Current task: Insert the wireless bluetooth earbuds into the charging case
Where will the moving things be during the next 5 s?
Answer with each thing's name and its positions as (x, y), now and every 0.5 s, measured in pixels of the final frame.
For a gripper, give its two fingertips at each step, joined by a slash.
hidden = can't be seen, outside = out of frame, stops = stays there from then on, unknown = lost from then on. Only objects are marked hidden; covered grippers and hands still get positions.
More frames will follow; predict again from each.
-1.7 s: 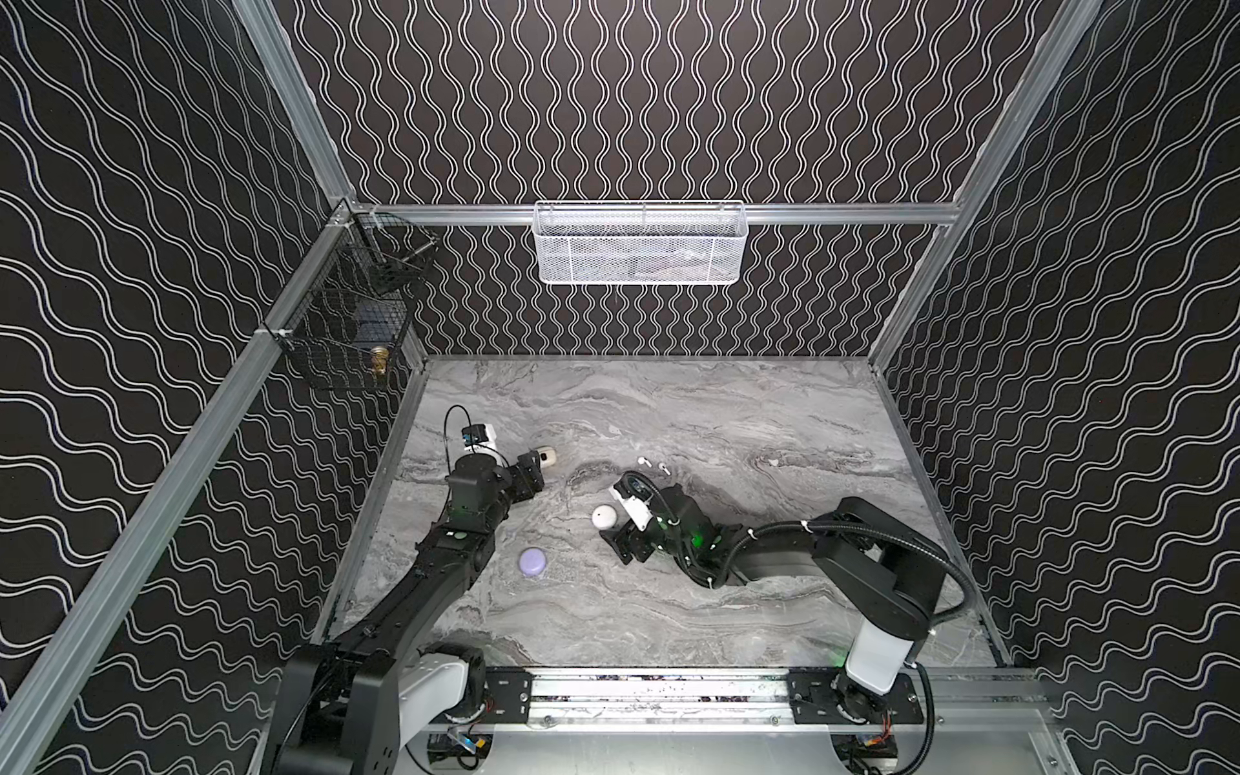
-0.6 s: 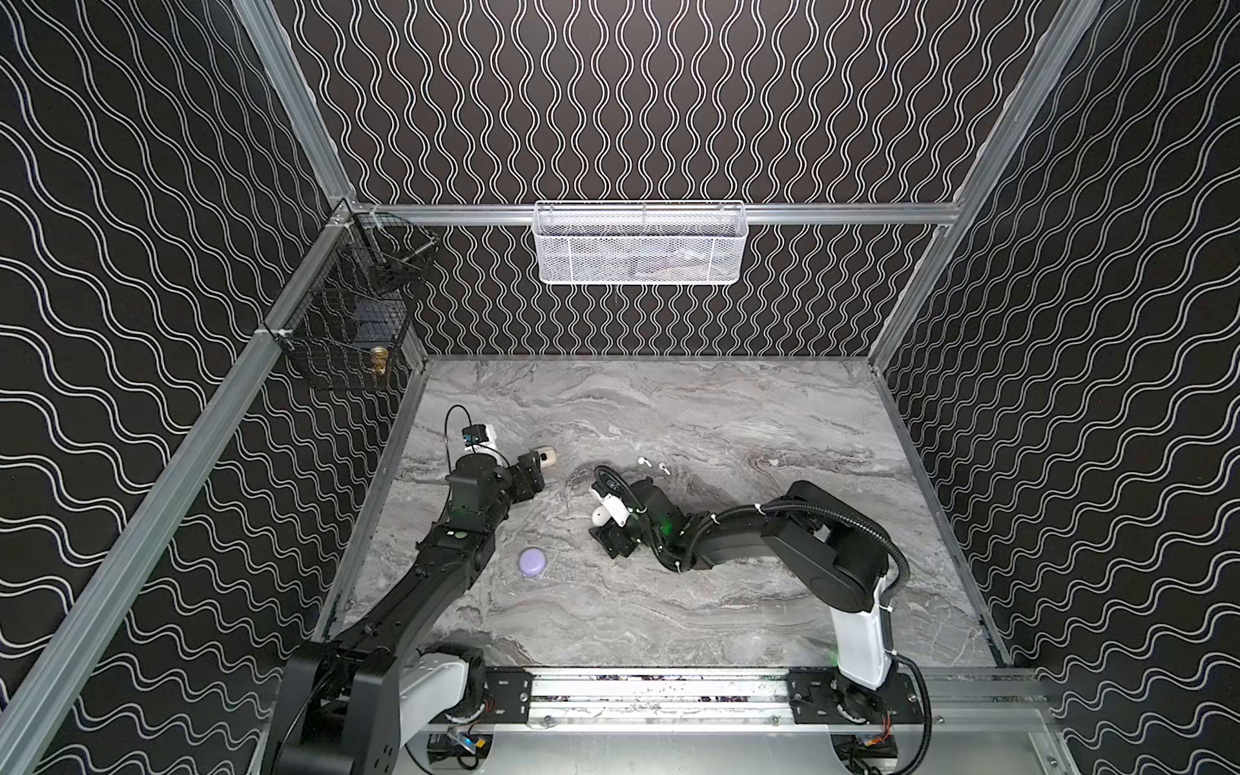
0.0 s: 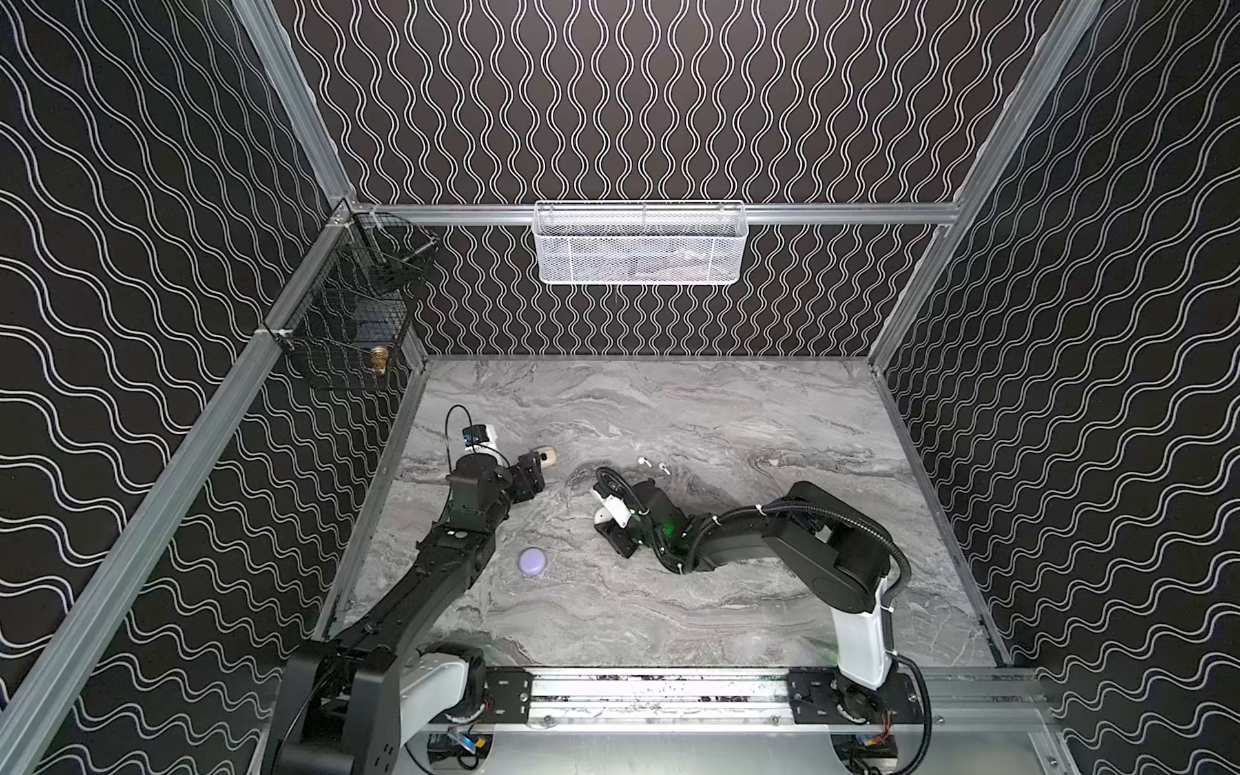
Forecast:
white charging case: (604, 517) (628, 494) (649, 474) (656, 474) (652, 478) (651, 477) (617, 469) (592, 469) (629, 504) (637, 512) (638, 514)
robot's left gripper: (504, 464)/(537, 454) (525, 440)/(550, 431) (595, 457)/(608, 461) (627, 474)/(640, 484) (636, 477)/(646, 486) (646, 480)/(652, 485) (644, 480)/(647, 482) (586, 468)/(591, 471) (627, 508)/(629, 516) (634, 512)/(635, 520) (636, 515)/(638, 523)
robot's right gripper: (597, 526)/(611, 508) (608, 505)/(623, 486) (644, 482)/(662, 458) (645, 485)/(662, 459) (641, 489)/(657, 462) (637, 489)/(653, 461) (643, 505)/(673, 456) (650, 568)/(664, 531) (643, 527)/(659, 502) (647, 516)/(661, 495) (650, 507)/(663, 490)

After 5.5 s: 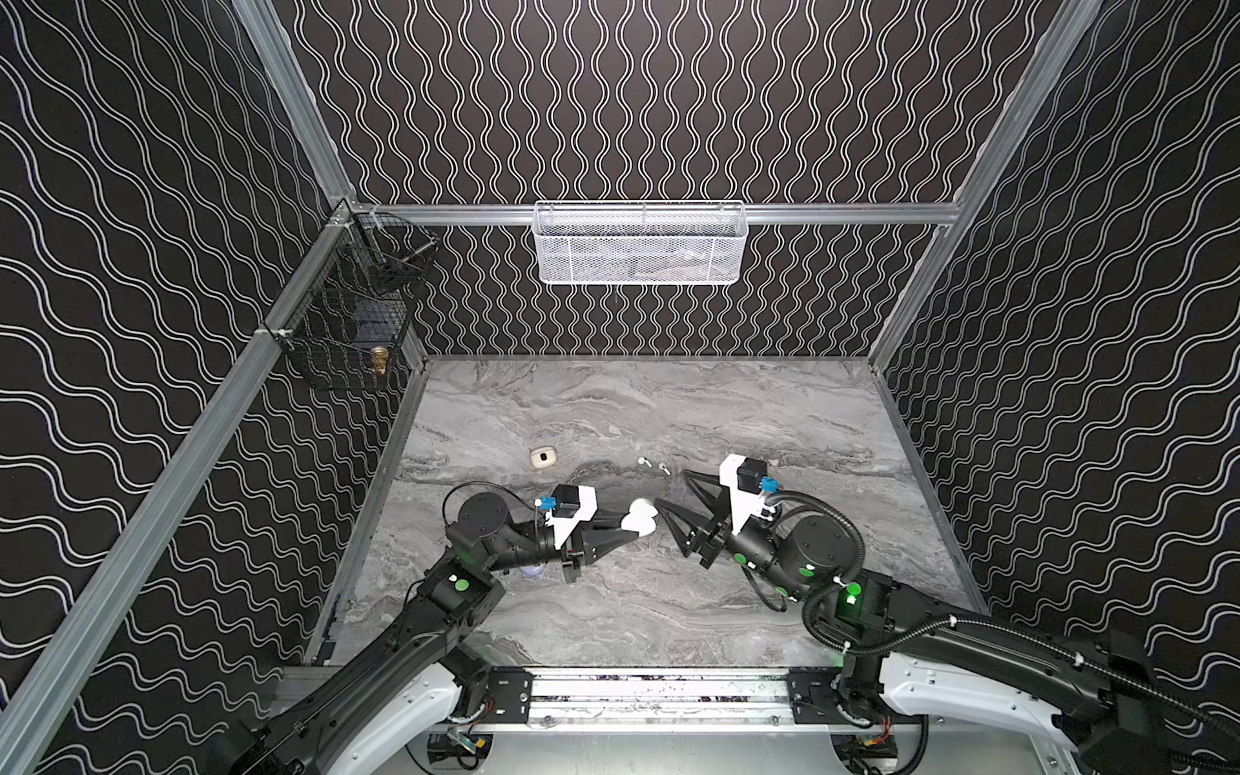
white charging case: (639, 517) (628, 487) (613, 476) (596, 470) stops
robot's left gripper: (634, 522)/(636, 530) (628, 497)/(631, 503) (599, 465)/(603, 470) (590, 473)/(595, 478) stops
robot's right gripper: (658, 499)/(682, 472) (702, 432)/(729, 429) (662, 441)/(689, 437) (658, 461)/(677, 458) (650, 477)/(662, 474) (656, 470)/(673, 467) stops

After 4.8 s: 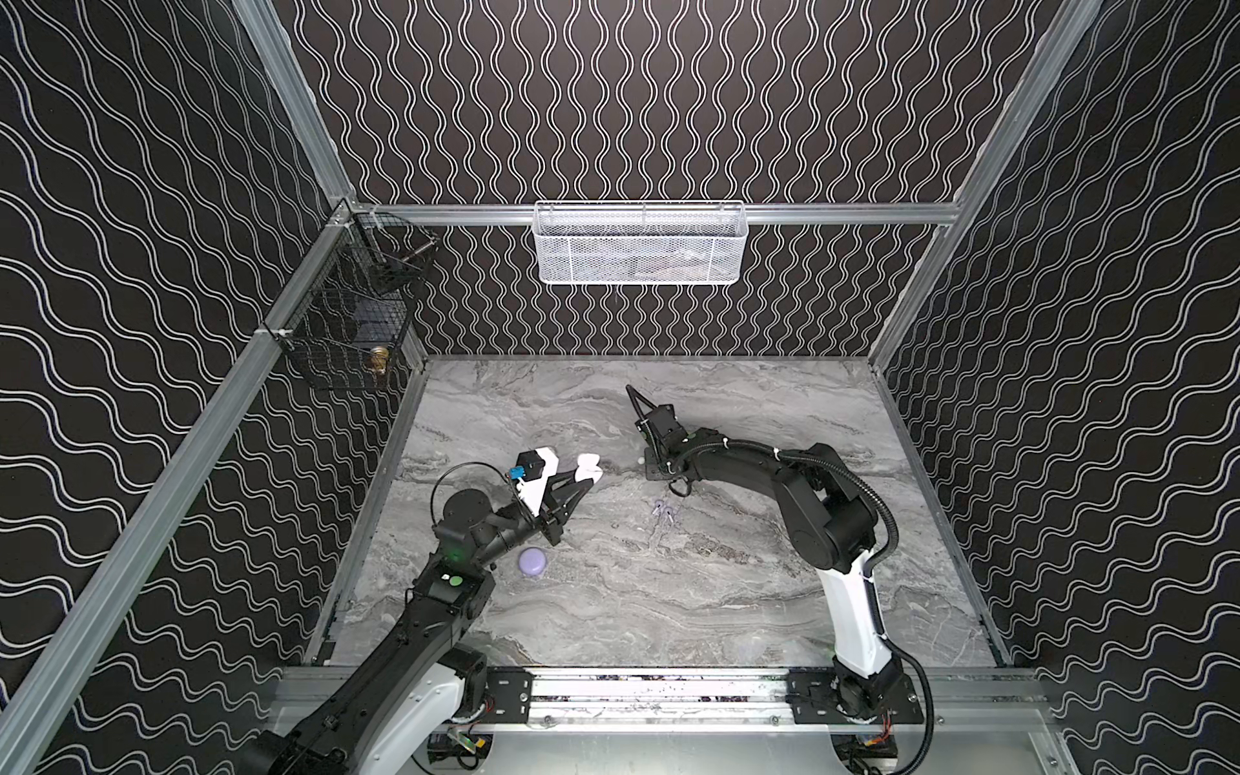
robot's right gripper: (659, 463)/(669, 462) (664, 465)/(670, 465) (663, 424)/(669, 424) (664, 437)/(670, 436) (652, 432)/(656, 432) (621, 451)/(625, 449) (607, 451)/(612, 450) stops

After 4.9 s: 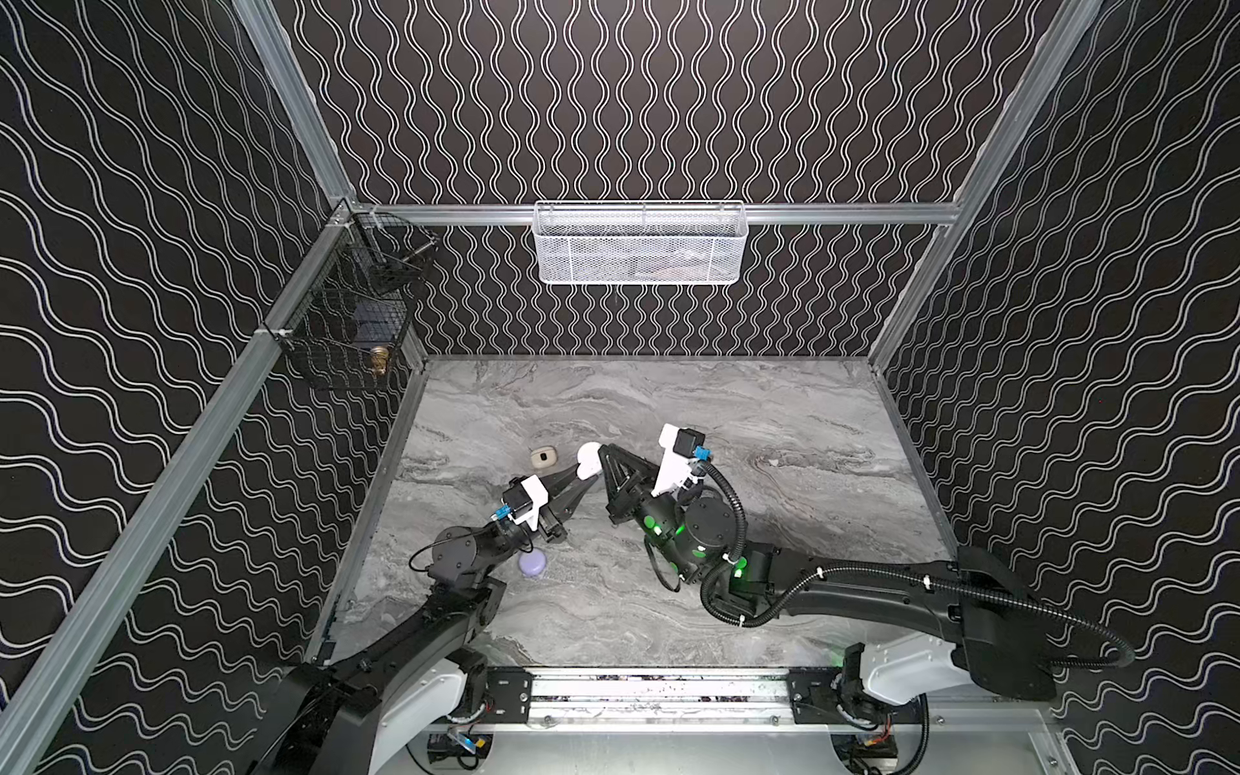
white earbud: hidden hidden hidden (603, 451) (603, 460) (606, 475) stops
robot's right gripper: (602, 449)/(607, 448) (605, 448)/(611, 447) (605, 449)/(612, 449) (594, 456)/(610, 453) (664, 453)/(689, 449) (671, 478)/(683, 470) (658, 442)/(680, 437) (630, 455)/(655, 447) (634, 467)/(653, 459) stops

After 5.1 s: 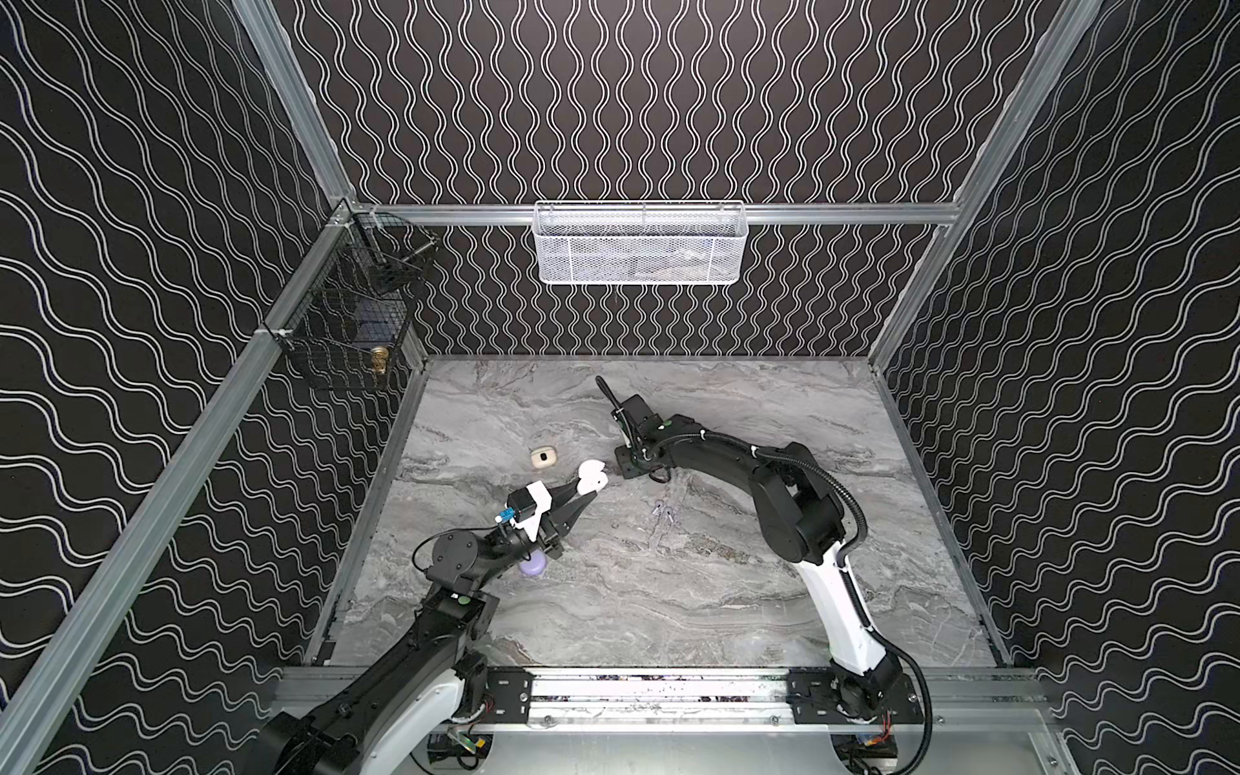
robot's right gripper: (623, 465)/(637, 459) (626, 464)/(635, 460) (632, 464)/(637, 462) (648, 422)/(654, 420) (597, 455)/(602, 452) (580, 465)/(585, 462) (578, 469)/(583, 466) (572, 471)/(578, 468) (577, 483)/(582, 479) (572, 496)/(587, 483) (593, 487)/(602, 477)

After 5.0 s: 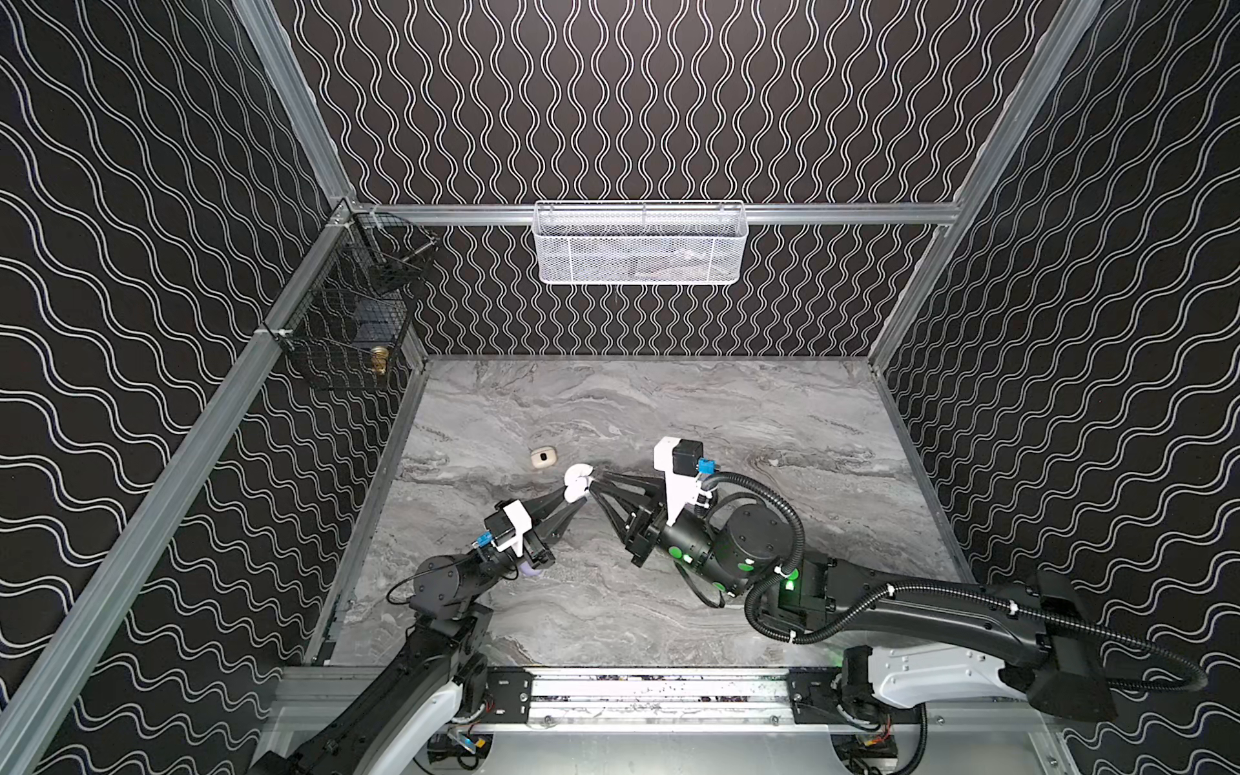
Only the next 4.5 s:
white charging case: (577, 480) (577, 480) (581, 482) (583, 484) (586, 486) (600, 498) (609, 508) (592, 493) (576, 468) (580, 471)
white earbud: (585, 482) hidden hidden (591, 486) hidden (606, 502) (616, 513) hidden hidden hidden
white earbud: (572, 494) (570, 494) hidden (575, 496) (578, 498) (591, 509) (601, 517) hidden hidden hidden
robot's left gripper: (576, 488)/(581, 495) (576, 489)/(581, 496) (577, 488)/(582, 496) (580, 492)/(585, 500) (582, 492)/(587, 499) (600, 507)/(602, 515) (604, 514)/(606, 524) (592, 477)/(596, 482) (580, 473)/(584, 472) (572, 476)/(583, 473)
robot's right gripper: (592, 485)/(600, 476) (572, 483)/(575, 480) (583, 495)/(591, 487) (595, 468)/(595, 468) (580, 475)/(581, 475) (645, 429)/(658, 423) (602, 489)/(611, 471) (650, 475)/(667, 457) (679, 461)/(703, 452) (659, 488)/(693, 465)

